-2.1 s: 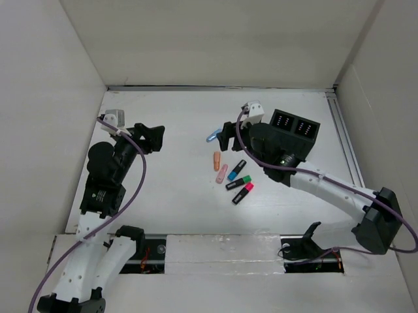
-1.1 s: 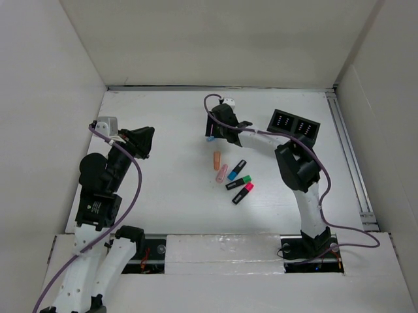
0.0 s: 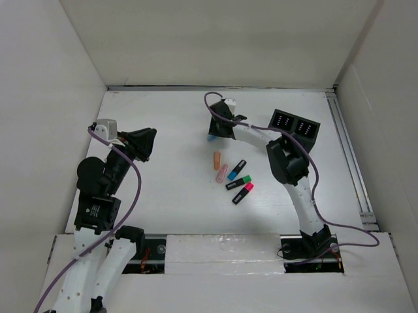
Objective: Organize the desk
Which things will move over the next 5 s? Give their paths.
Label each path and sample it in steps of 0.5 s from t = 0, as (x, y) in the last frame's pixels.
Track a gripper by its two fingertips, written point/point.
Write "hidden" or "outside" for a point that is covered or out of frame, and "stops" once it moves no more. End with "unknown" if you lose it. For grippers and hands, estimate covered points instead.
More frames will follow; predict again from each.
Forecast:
light blue correction tape: (215, 134) (219, 135) (226, 142) (246, 132) (280, 115) (310, 117) (305, 128) hidden hidden hidden hidden
robot's right gripper: (214, 130)/(223, 131) (218, 133)/(224, 133) (222, 138)/(233, 137) (226, 136)/(231, 136) (277, 88)/(283, 90) (314, 106)/(320, 110) (310, 115)/(318, 121) (284, 111)/(284, 111) (217, 161)/(231, 157) (232, 159)/(240, 159) (235, 159)/(247, 159)

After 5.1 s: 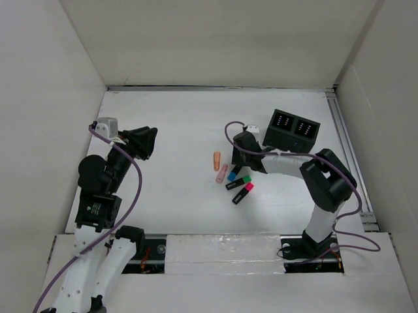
blue-capped black highlighter: (236, 170) (232, 172) (231, 173) (233, 170) (243, 151) (279, 116) (285, 118) hidden hidden hidden hidden
orange correction tape: (217, 161) (217, 161) (217, 161) (217, 161) (217, 161) (217, 161) (217, 161) (217, 161) (217, 161) (217, 161) (241, 147)
robot's right gripper: (234, 158)/(245, 158) (232, 159)/(239, 160) (229, 166)/(241, 166) (228, 165)/(233, 165) (239, 135)/(244, 136) (288, 101)/(293, 104) (294, 104)/(300, 107) (265, 111)/(265, 111) (217, 159)/(231, 157) (214, 154)/(221, 153) (229, 135)/(234, 135)

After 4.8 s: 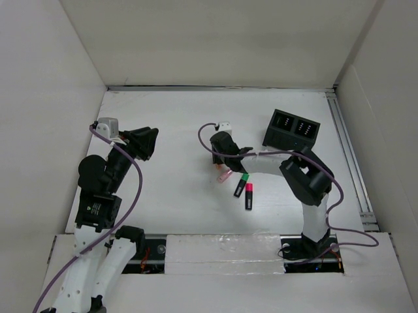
orange correction tape: (217, 160) (288, 121) (301, 128) (304, 131) hidden (307, 136) (307, 136) (307, 136) (307, 136) (307, 136) hidden
green-capped black highlighter: (241, 185) (241, 185) (241, 185) (241, 185) (241, 185) (241, 185) (241, 185) (239, 182) (241, 182) (255, 141) hidden
robot's right gripper: (216, 153)/(220, 152) (291, 110)/(296, 113) (315, 122)/(319, 126) (313, 117)/(317, 121) (302, 116)/(308, 120) (246, 166)/(255, 167) (235, 186)/(246, 186) (234, 176)/(244, 176) (239, 173)/(245, 173) (255, 129)/(261, 131) (288, 102)/(294, 105)

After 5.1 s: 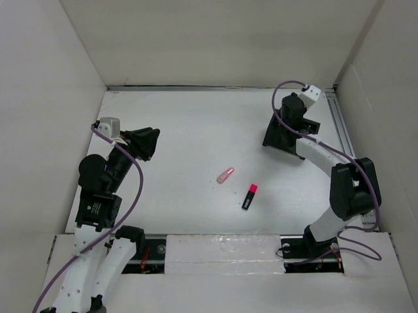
pink correction tape: (225, 175) (225, 175) (225, 175) (225, 175) (225, 175) (220, 173) (223, 169) (233, 159) (287, 122) (304, 126) hidden
robot's right gripper: (289, 103)/(295, 106) (290, 106)/(295, 109) (276, 107)/(276, 107) (232, 165)/(247, 164) (219, 174)/(233, 173) (212, 170)/(223, 169) (216, 170)/(221, 168) (226, 158)/(232, 157) (290, 110)/(296, 113) (312, 115)/(317, 119) (309, 118)/(318, 124)

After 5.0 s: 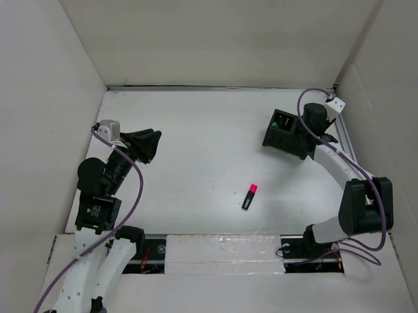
pink-capped black highlighter: (250, 197) (250, 197) (250, 197) (251, 198) (249, 199) (244, 201) (243, 144) (280, 123) hidden hidden hidden
robot's right gripper: (308, 117)/(318, 124) (267, 139)/(267, 139) (250, 184)/(265, 184) (242, 191)/(253, 189) (237, 191)/(249, 189) (238, 191)/(244, 190) (242, 123)/(248, 123) (288, 100)/(293, 103) (297, 99)/(302, 102) (292, 102)/(298, 105) (286, 103)/(293, 106)

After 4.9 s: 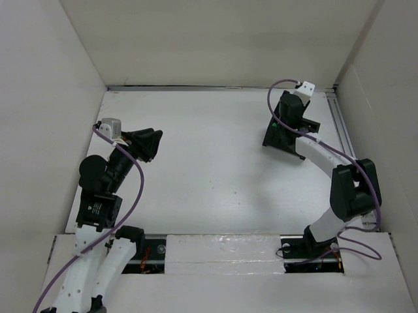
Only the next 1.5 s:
robot's left gripper: (154, 128)/(160, 129) (148, 126)/(166, 130) stops
robot's right gripper: (285, 103)/(296, 107) (232, 120)/(232, 120) (205, 181)/(214, 173) (208, 178)/(219, 171)

